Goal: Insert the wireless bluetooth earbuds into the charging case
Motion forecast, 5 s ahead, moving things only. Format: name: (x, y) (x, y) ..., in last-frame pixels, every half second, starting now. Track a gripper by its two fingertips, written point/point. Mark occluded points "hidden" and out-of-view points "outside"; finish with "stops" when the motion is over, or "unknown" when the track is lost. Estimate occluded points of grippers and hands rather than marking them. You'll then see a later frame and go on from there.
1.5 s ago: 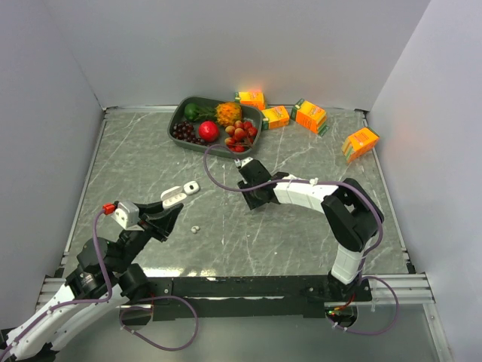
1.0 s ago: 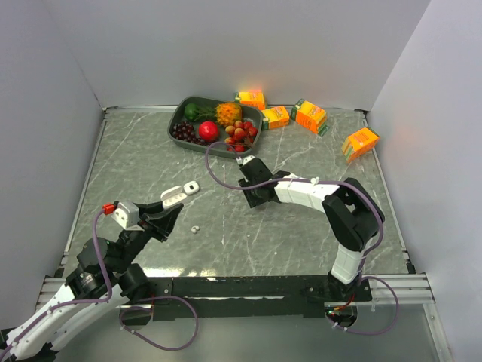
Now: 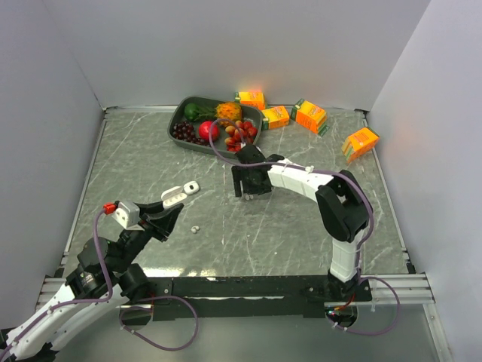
white charging case with open lid: (173, 196) (173, 196) (173, 196) (175, 194) (179, 191) (189, 186) (209, 177) (215, 174) stops
white earbud: (249, 197) (249, 197) (249, 197) hidden hidden hidden (234, 167) (230, 169) (224, 170) (221, 171) (220, 171)
robot's left gripper: (176, 199)/(182, 203) (176, 199)/(182, 203) (176, 199)/(182, 203) (176, 199)/(182, 203) (178, 198)/(184, 203) (193, 186)/(199, 190) (215, 176)/(221, 181) stops
robot's right gripper: (240, 195)/(259, 193) (244, 198)/(259, 197) (244, 197)/(256, 196) (247, 197)/(253, 196) (249, 182)/(255, 182) (242, 162)/(249, 161) (234, 167)/(241, 165) (227, 169)/(234, 166) (221, 172)/(228, 169) stops

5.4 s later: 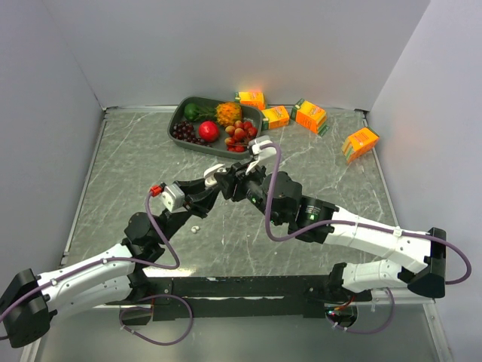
white charging case with open lid: (214, 175) (209, 175) (204, 175) (200, 177) (199, 181) (200, 181) (199, 181) (190, 183) (181, 184) (172, 185) (164, 187)
white earbud: (219, 172) (215, 172) (210, 173) (206, 175) (205, 178) (206, 179) (205, 179) (196, 180) (187, 182) (179, 183) (170, 184)
robot's left gripper: (217, 175)/(223, 181) (217, 176)/(223, 181) (214, 174)/(220, 180) (198, 178)/(204, 184) (203, 181)/(209, 186) (203, 181)/(209, 187) (205, 181)/(211, 187) (205, 181)/(211, 187) (205, 181)/(211, 187) (194, 180)/(201, 185) (161, 184)/(168, 188)
robot's right gripper: (215, 174)/(226, 169) (210, 177)/(228, 170) (225, 168)/(245, 162) (234, 177)/(250, 171) (215, 164)/(235, 155) (212, 172)/(232, 163) (210, 176)/(229, 167) (210, 178)/(229, 169) (211, 185)/(230, 175) (235, 181)/(254, 174) (213, 228)/(227, 221)

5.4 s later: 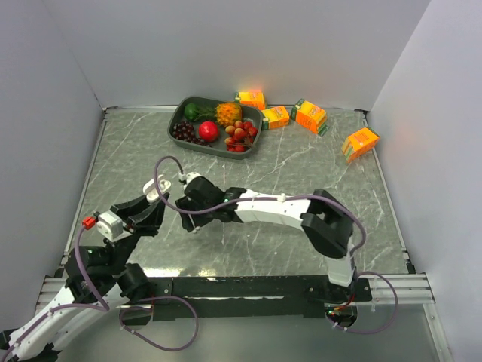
white earbud: (195, 228) hidden hidden hidden hidden (208, 236) (210, 236) (212, 237) hidden hidden hidden
robot's right gripper: (184, 226)/(199, 218) (186, 229)/(199, 222) (191, 228)/(201, 223) (190, 230)/(201, 224) (193, 229)/(199, 226) (201, 231)/(206, 229) (215, 224)/(217, 223) (217, 215)/(230, 212) (210, 239)/(222, 232) (211, 237)/(218, 233) (217, 238)/(222, 236)

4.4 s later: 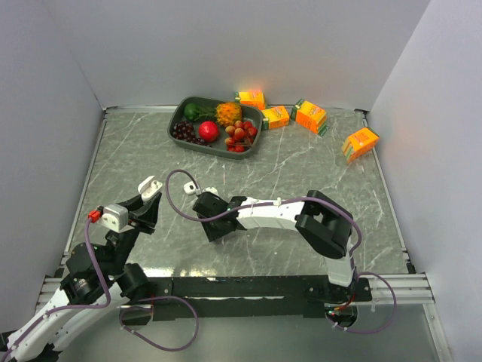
robot's right gripper: (210, 237)/(219, 233) (216, 238)/(221, 236) (217, 217)/(220, 217) (210, 216)/(213, 223) (207, 214)/(216, 218) (207, 219)/(217, 216) (206, 226)/(222, 219) (195, 225)/(213, 217) (197, 224)/(214, 216) (210, 222)/(226, 212) (214, 221)/(231, 211)

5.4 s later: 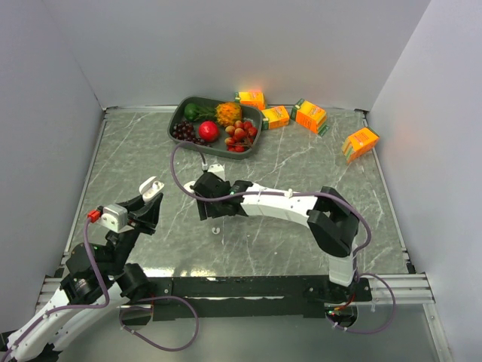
robot's right gripper: (204, 214)/(222, 210) (220, 229)/(232, 225) (214, 231)/(219, 229) (213, 233)/(218, 231) (211, 233)/(220, 229) (213, 228)/(222, 224) (211, 225)/(224, 220) (210, 228)/(224, 222) (213, 233)/(227, 226) stops

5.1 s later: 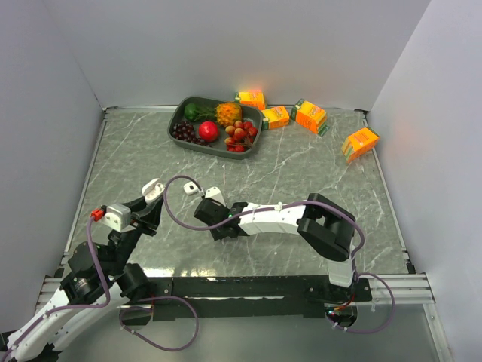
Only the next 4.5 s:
robot's right gripper: (217, 232)/(223, 229) (227, 231)/(227, 231) (226, 232)/(230, 229) (214, 235)/(220, 229) (214, 233)/(221, 227) (214, 232)/(221, 226) (213, 230)/(220, 224) (212, 226)/(220, 219) (216, 225)/(224, 219) (214, 226)/(226, 216)

